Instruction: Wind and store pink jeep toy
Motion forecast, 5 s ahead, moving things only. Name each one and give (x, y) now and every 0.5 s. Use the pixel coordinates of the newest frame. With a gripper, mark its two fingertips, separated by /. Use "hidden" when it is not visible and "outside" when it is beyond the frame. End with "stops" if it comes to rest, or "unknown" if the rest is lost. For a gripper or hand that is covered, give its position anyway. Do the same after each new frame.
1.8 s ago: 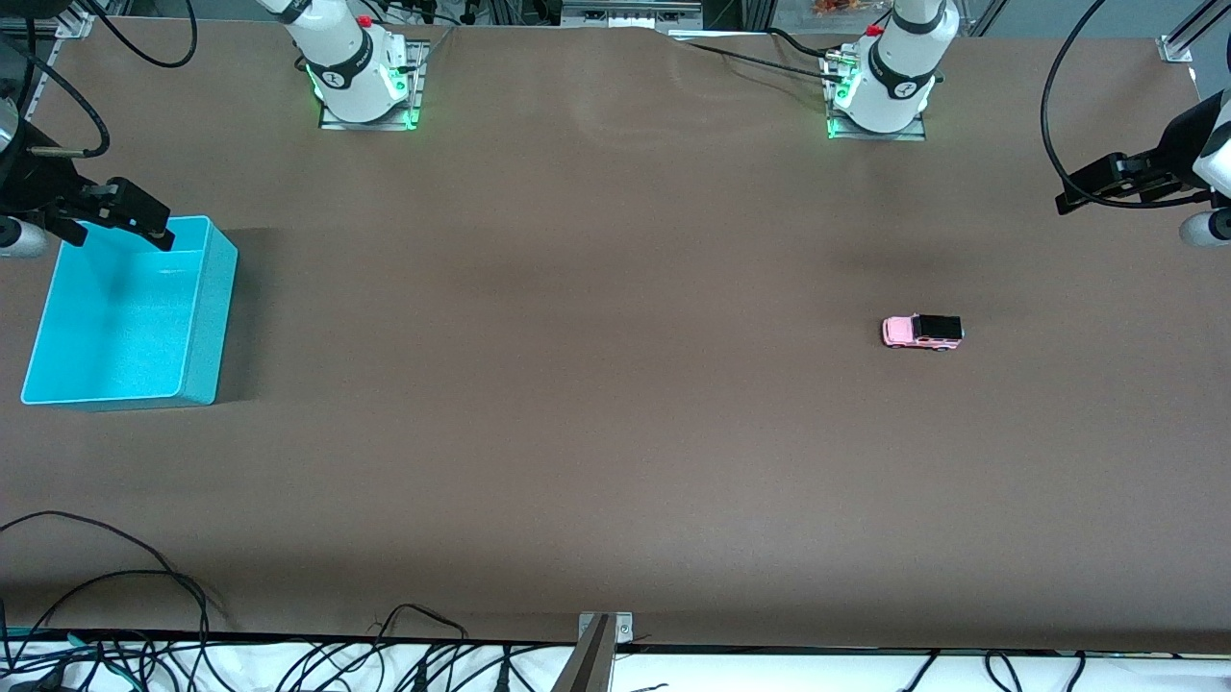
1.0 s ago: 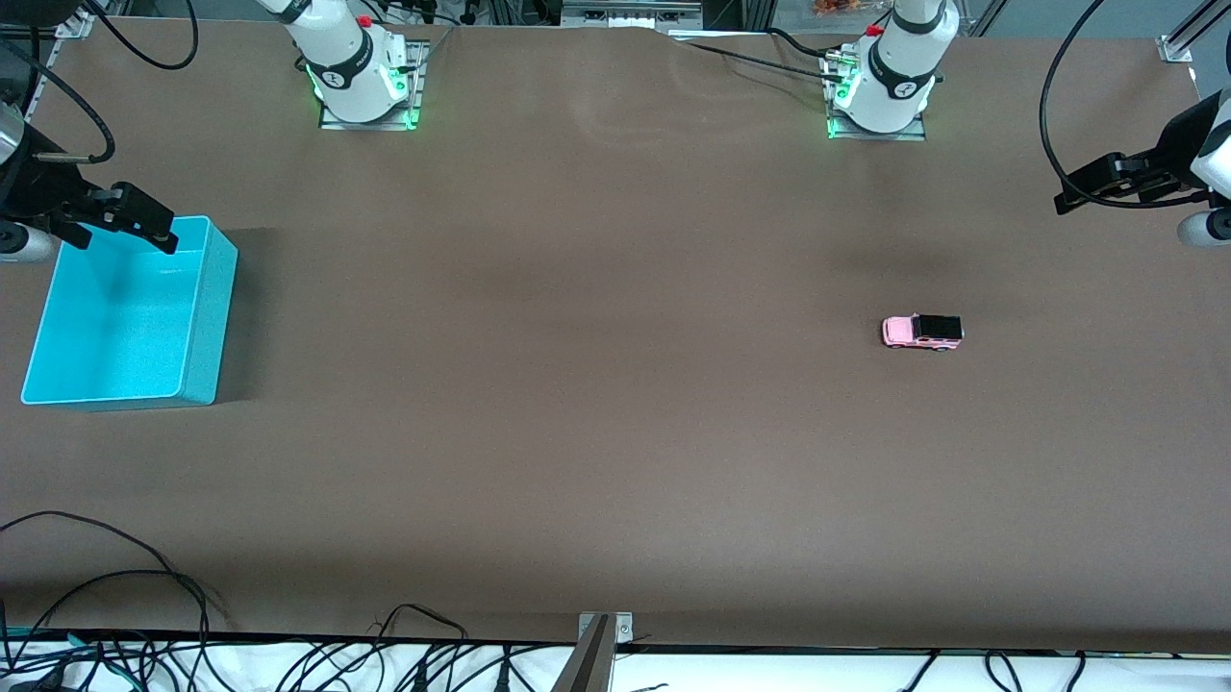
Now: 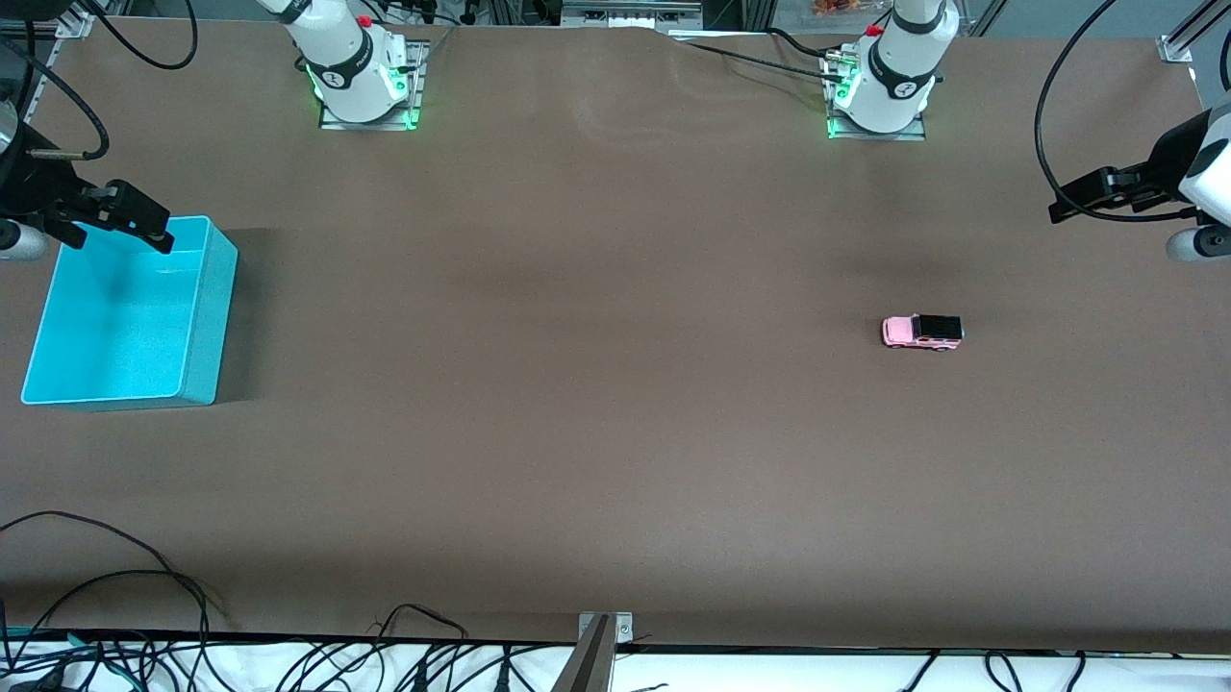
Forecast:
robot's left gripper: (1055, 212)/(1129, 203) (1029, 238)/(1098, 229) (1005, 254)/(1070, 245) (983, 269)/(1044, 261) (963, 277)/(1019, 268) (939, 284)/(991, 276) (920, 292)/(970, 288) (925, 284)/(965, 316) (939, 292)/(955, 340) (924, 300)/(929, 345) (927, 302)/(933, 347)

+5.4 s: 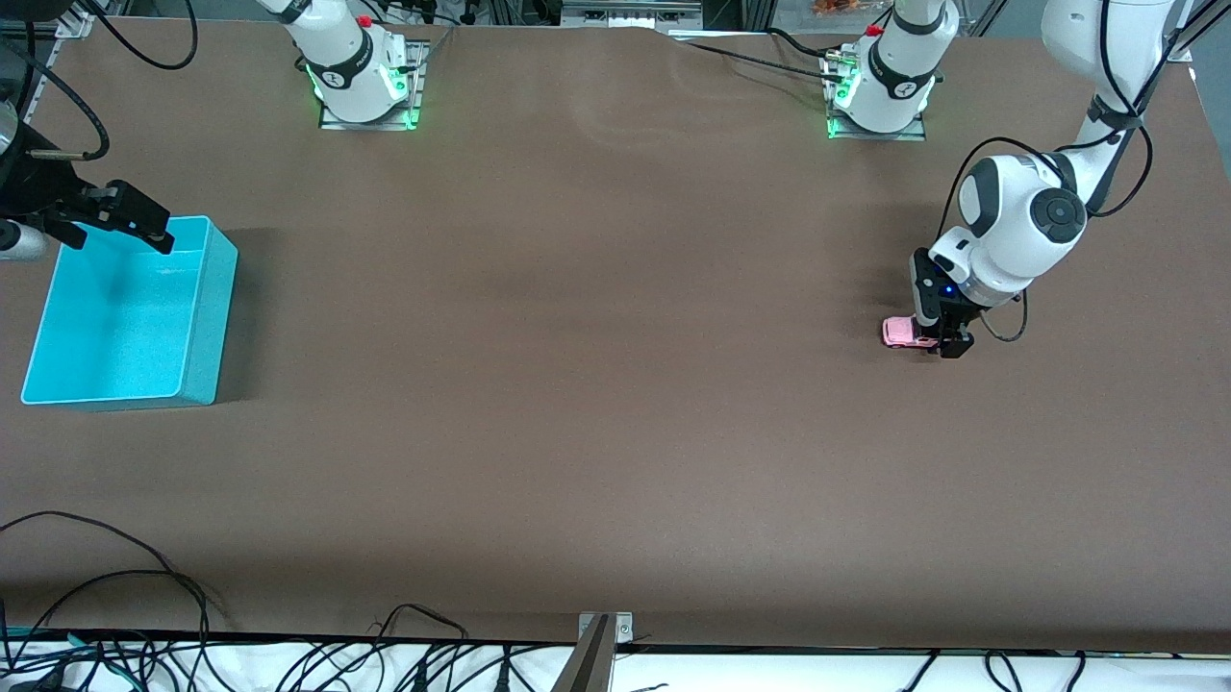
pink toy jeep: (923, 333) (923, 333) (925, 334) (938, 331) (951, 328) (977, 324) (1012, 318) (1024, 316) stops
robot's left gripper: (927, 307)/(934, 351) (930, 322)/(933, 347) (933, 324)/(936, 348) (944, 316)/(950, 341) (949, 316)/(954, 341) (980, 313)/(986, 338) (1019, 308)/(1025, 333) (1033, 306)/(1039, 330) (1025, 289)/(1036, 333) (1025, 289)/(1036, 333) (1042, 289)/(1051, 336)

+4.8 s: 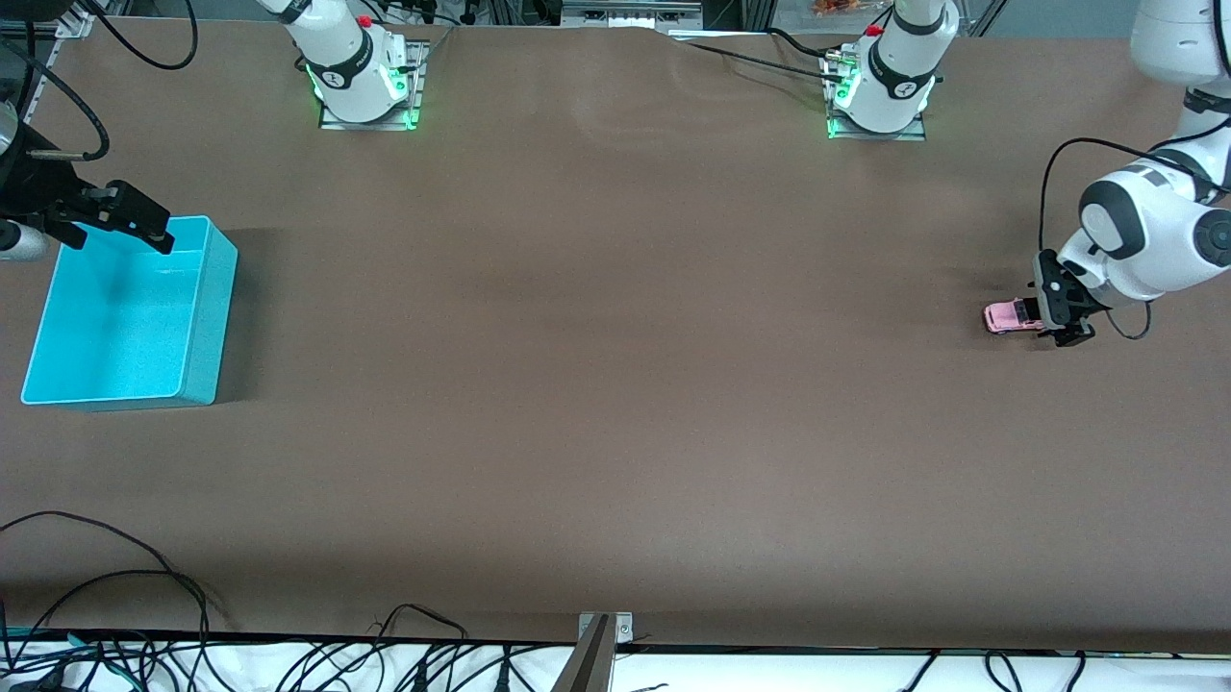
pink toy jeep: (1025, 315) (1025, 315) (1025, 315) (1025, 315) (1024, 315) (1016, 315) (887, 321) (729, 329) (564, 334) (464, 335) (365, 336)
robot's left gripper: (1034, 289)/(1043, 334) (1052, 286)/(1059, 335) (1060, 285)/(1068, 334) (1074, 269)/(1078, 317) (1080, 260)/(1082, 308) (1053, 269)/(1058, 317) (1049, 275)/(1055, 323) (1057, 273)/(1062, 321) (1091, 289)/(1102, 340) (1107, 276)/(1137, 329) (1090, 220)/(1144, 265)

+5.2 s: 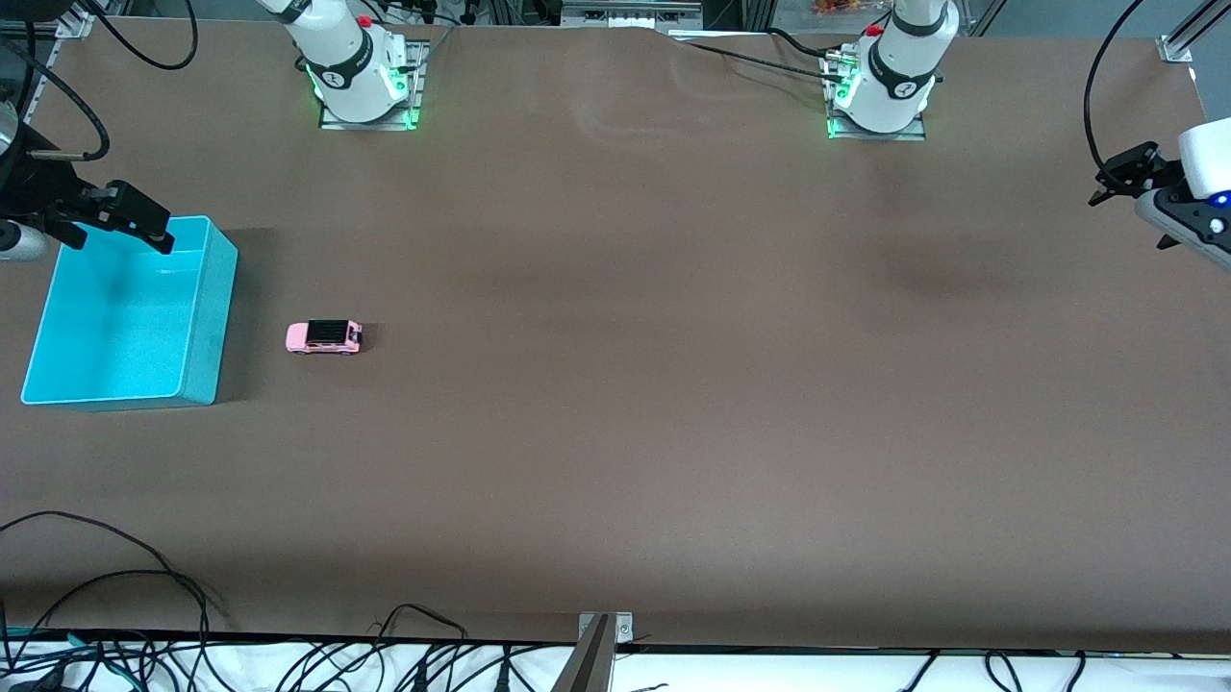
robot's left gripper: (1097, 200)/(1159, 240) (1103, 191)/(1180, 216) (1074, 193)/(1157, 214) (1093, 198)/(1179, 214) (1083, 215)/(1165, 230) (1078, 209)/(1160, 221) (1067, 206)/(1149, 219) (1082, 209)/(1163, 219) stops
robot's right gripper: (87, 243)/(166, 246) (88, 244)/(167, 247) (118, 253)/(196, 253) (141, 246)/(217, 245) (166, 252)/(235, 261) (203, 276)/(258, 305) (253, 295)/(293, 332) (289, 306)/(305, 351) (306, 314)/(311, 361) (314, 318)/(315, 365) (327, 321)/(328, 359)

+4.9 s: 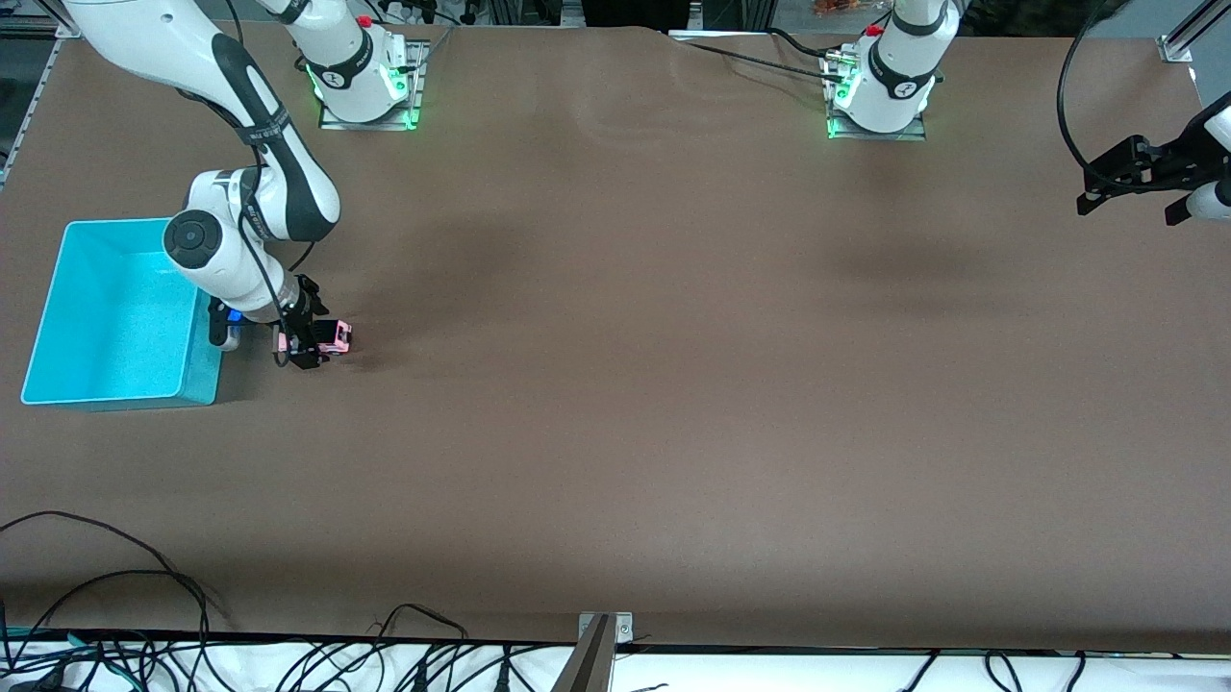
pink toy jeep: (314, 336) (310, 340) (295, 337) (239, 322) (150, 308) (121, 290) (139, 309) (145, 316) stops
robot's right gripper: (325, 317)/(326, 361) (328, 330)/(328, 355) (313, 324)/(314, 350) (252, 308)/(256, 337) (153, 292)/(161, 320) (133, 278)/(141, 305) (153, 301)/(159, 327) (141, 291)/(151, 338) (99, 268)/(121, 317) (37, 271)/(75, 319) (21, 278)/(75, 313)

